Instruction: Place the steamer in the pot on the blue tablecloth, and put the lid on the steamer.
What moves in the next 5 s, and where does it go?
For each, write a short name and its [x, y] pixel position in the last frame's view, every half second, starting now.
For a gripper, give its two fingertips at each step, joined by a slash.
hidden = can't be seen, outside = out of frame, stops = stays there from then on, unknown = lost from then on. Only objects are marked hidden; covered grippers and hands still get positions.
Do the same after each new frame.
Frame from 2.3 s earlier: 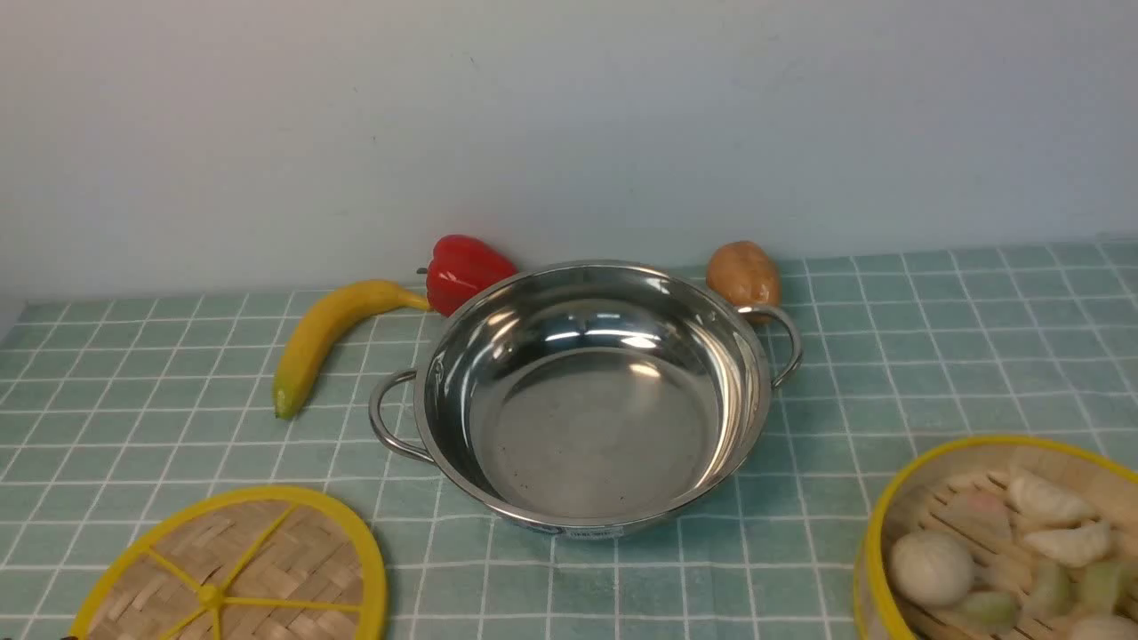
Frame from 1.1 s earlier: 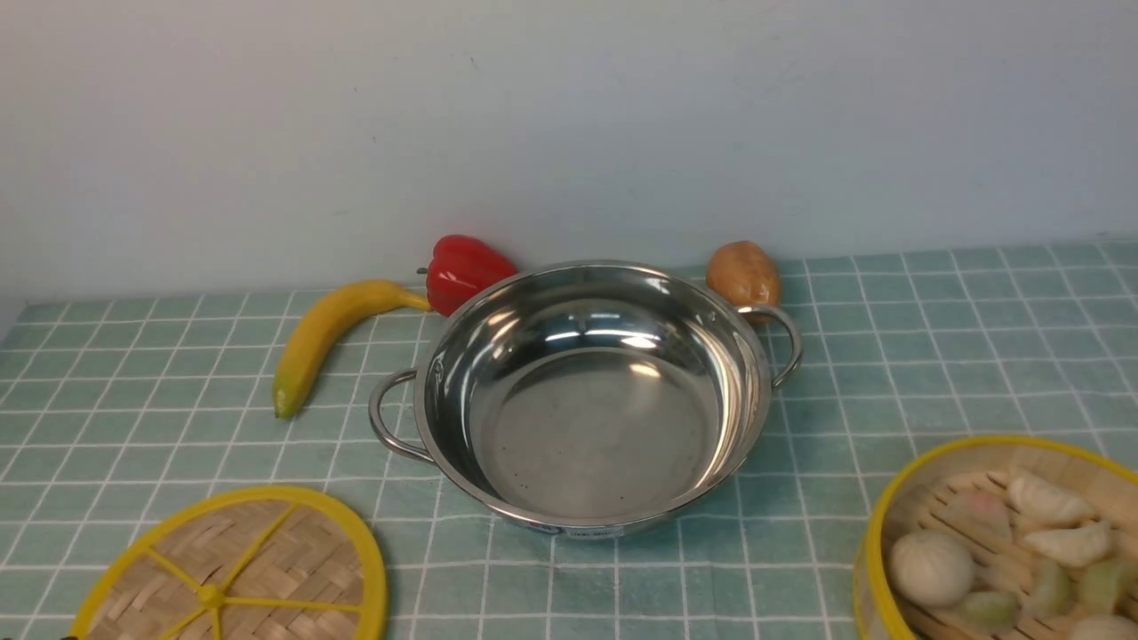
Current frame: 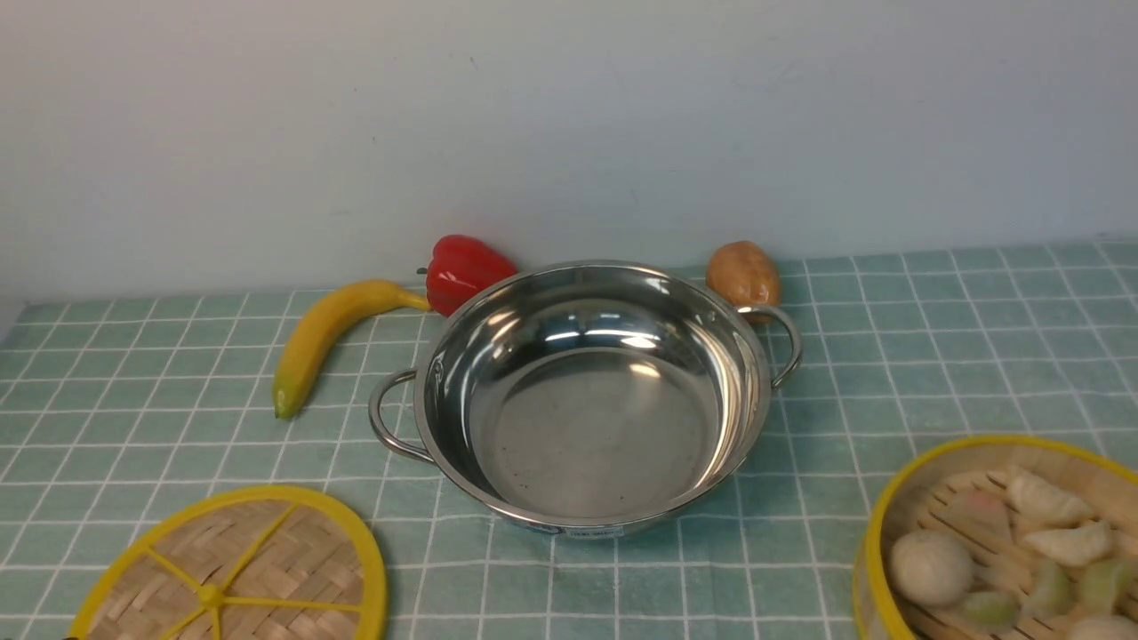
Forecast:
bamboo steamer with dumplings: [1028, 576] [1028, 576] [1028, 576] [1028, 576] [1028, 576] [1028, 576] [1046, 566] [1026, 445] [806, 247] [661, 311] [595, 392]
robot's right gripper: outside outside [1098, 601]/[1128, 573] outside outside outside outside [1043, 610]/[1051, 601] [774, 355]/[778, 346] [578, 447]/[580, 438] [583, 513]/[584, 504]

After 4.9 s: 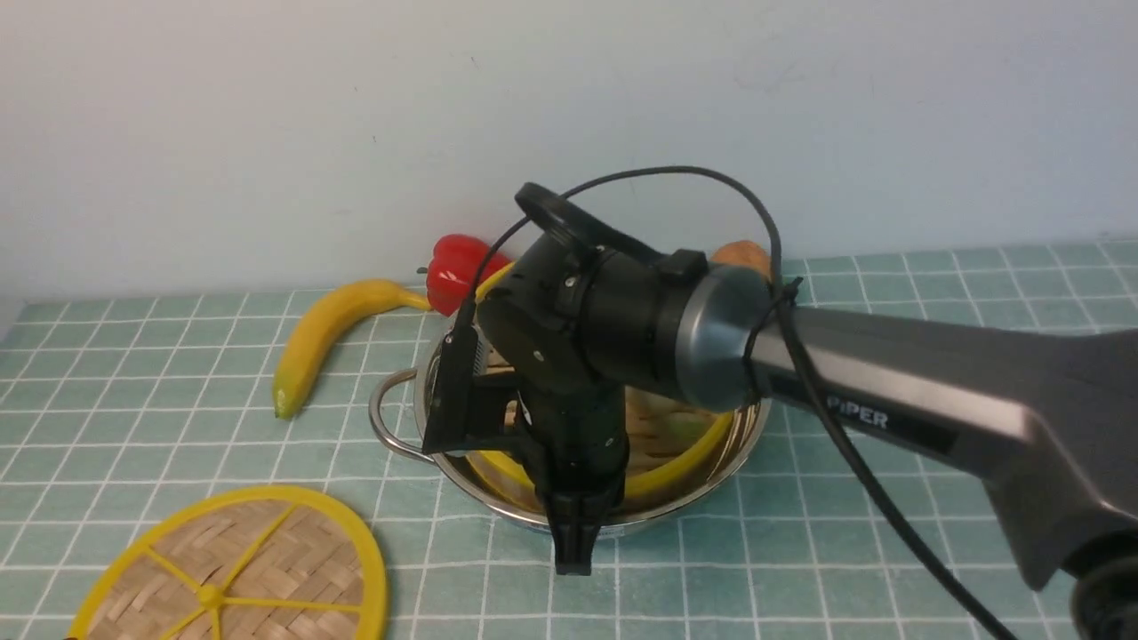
robot's right gripper: [581, 504]/[583, 495] [587, 515]/[589, 505] [573, 512]/[583, 454] [558, 379]/[580, 335] [754, 21]/[755, 21] outside outside outside outside outside outside

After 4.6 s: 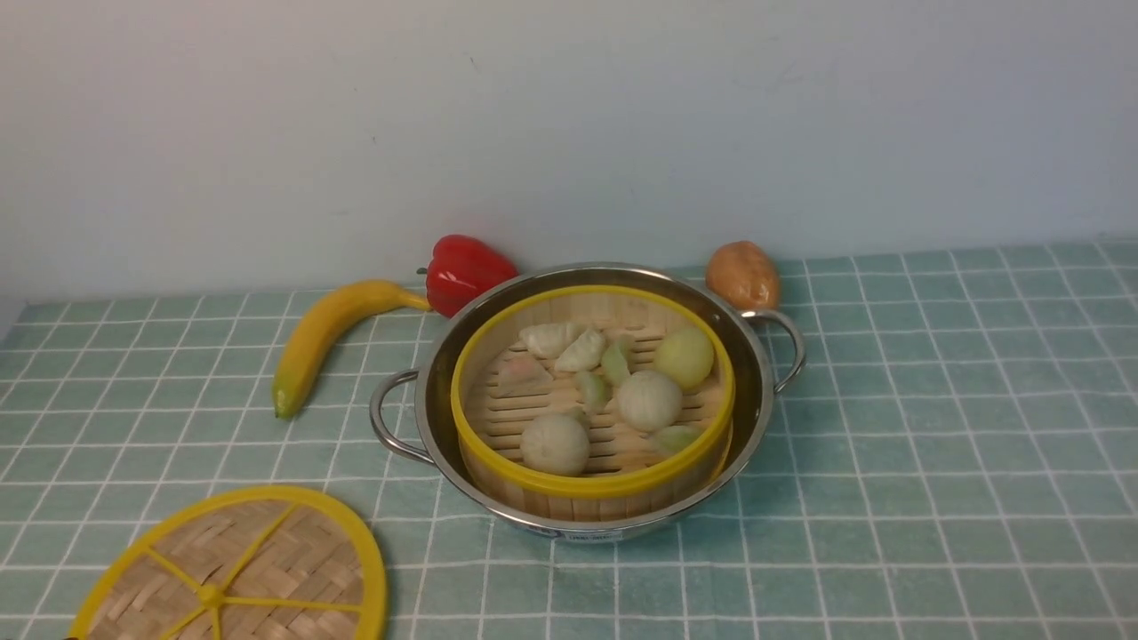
woven lid with yellow rim: [219, 606] [219, 606] [219, 606] [219, 606] [219, 606] [219, 606] [219, 606] [219, 606] [203, 581] [184, 550] [165, 519]
robot's left gripper: outside outside outside outside [15, 613]/[61, 605] outside/[43, 568] outside/[32, 602] [134, 558]/[172, 564] [183, 594]/[217, 599] [195, 592]/[211, 594] [150, 507]/[167, 511]

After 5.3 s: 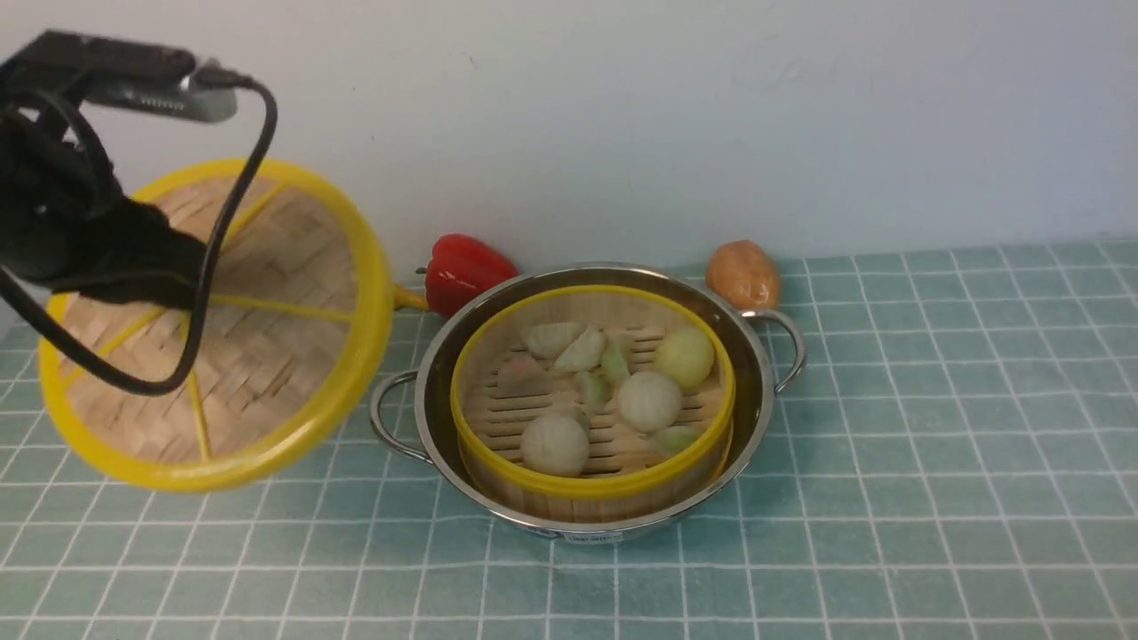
woven lid with yellow rim: [215, 325] [464, 307] [548, 329] [562, 333] [579, 343] [579, 351] [585, 360] [587, 366] [588, 372] stops
robot's left gripper: [162, 295]/[180, 299] [466, 268]/[473, 283] [523, 288]/[529, 302] [528, 302]/[534, 316] [559, 306]/[564, 320] [563, 308]/[567, 322] [580, 314]/[583, 328] [585, 313]/[588, 327] [587, 315]/[590, 330] [582, 299]/[594, 343] [579, 298]/[592, 333]

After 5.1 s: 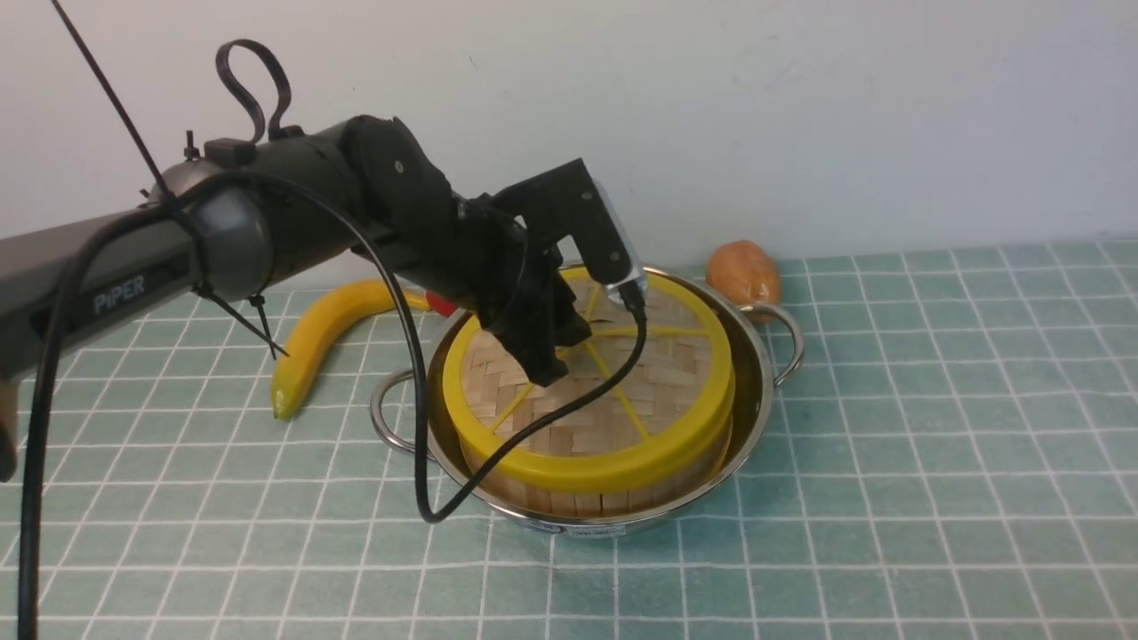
robot's left gripper: [568, 306]/[580, 334] [558, 313]/[570, 338] [570, 324]/[582, 348] [574, 332]/[581, 344] [580, 329]/[586, 342] [583, 326]/[589, 339] [583, 316]/[589, 329] [584, 316]/[589, 329] [583, 312]/[590, 329] [579, 285]/[598, 323] [554, 109]/[585, 158]

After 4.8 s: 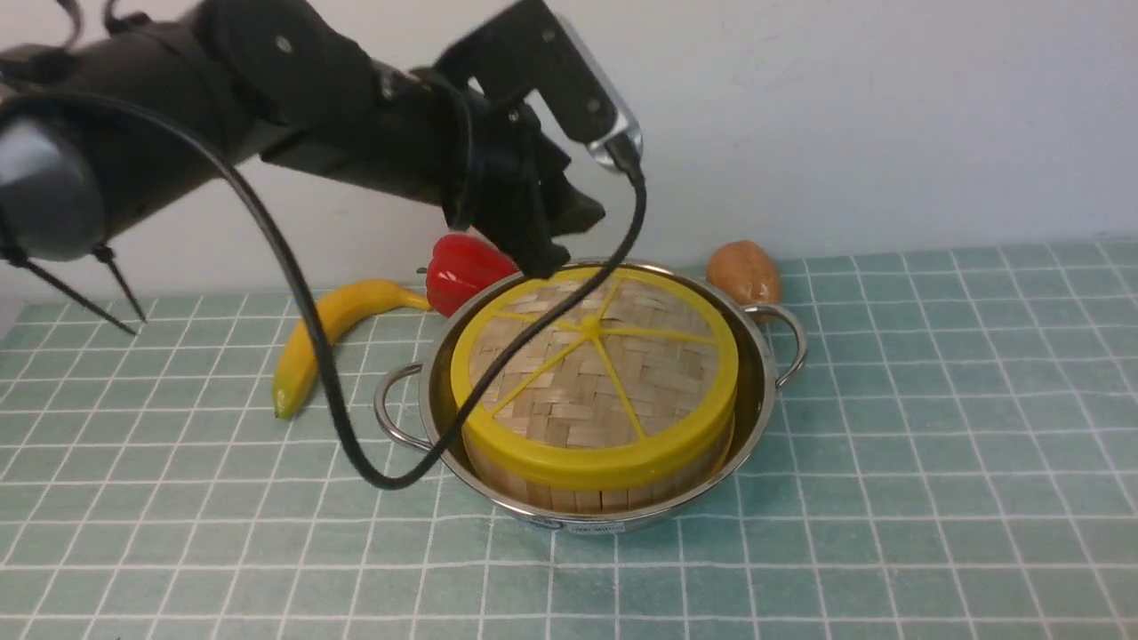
robot's left gripper: [565, 176]/[591, 220] [552, 104]/[584, 153] [331, 103]/[383, 157] [3, 481]/[90, 496] outside outside/[40, 615] outside stops

